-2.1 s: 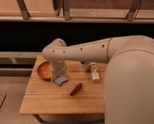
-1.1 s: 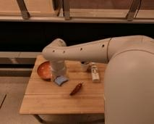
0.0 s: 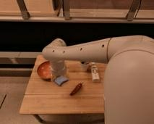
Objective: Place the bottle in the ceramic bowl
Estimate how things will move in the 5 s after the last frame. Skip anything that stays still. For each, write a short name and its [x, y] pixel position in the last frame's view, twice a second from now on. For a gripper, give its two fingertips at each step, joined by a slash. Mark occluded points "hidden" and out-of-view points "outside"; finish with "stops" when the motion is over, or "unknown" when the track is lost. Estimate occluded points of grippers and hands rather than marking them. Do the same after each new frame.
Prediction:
robot's right gripper: [53, 81]/[68, 80] [59, 69]/[73, 67] [67, 59]/[82, 60] [67, 63]/[82, 63] [82, 64]/[95, 69] [90, 62]/[102, 69] [86, 65]/[99, 70] [78, 69]/[90, 72] [82, 66]/[92, 69] [90, 72]/[101, 74] [90, 76]/[102, 78]

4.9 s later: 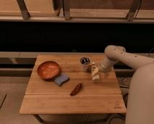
small plastic bottle with white cap: [95, 73] [95, 73] [95, 73] [95, 73] [94, 71] [101, 52] [94, 33] [71, 33] [56, 43] [52, 51] [51, 52]
robot's right gripper: [92, 77]/[103, 78] [87, 75]/[98, 77] [88, 77]/[98, 78] [89, 80]/[95, 81] [91, 78]/[93, 79] [96, 60]/[99, 61] [95, 41]/[98, 41] [67, 46]/[70, 46] [54, 54]/[57, 54] [51, 61]/[53, 61] [51, 61]/[53, 61]

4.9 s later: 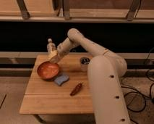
small plastic bottle with white cap: [52, 51] [46, 55] [41, 58] [38, 59] [37, 54] [38, 49] [40, 48] [42, 55] [44, 62] [45, 64] [45, 64]
robot's right gripper: [51, 61]/[53, 61] [49, 66]/[52, 65] [42, 68]/[45, 67] [42, 68]/[44, 67] [40, 66]/[43, 65] [40, 55]/[42, 55] [41, 57]/[44, 57] [42, 63]/[44, 62] [47, 71]/[50, 70] [47, 73]/[53, 71] [44, 73]/[55, 70]

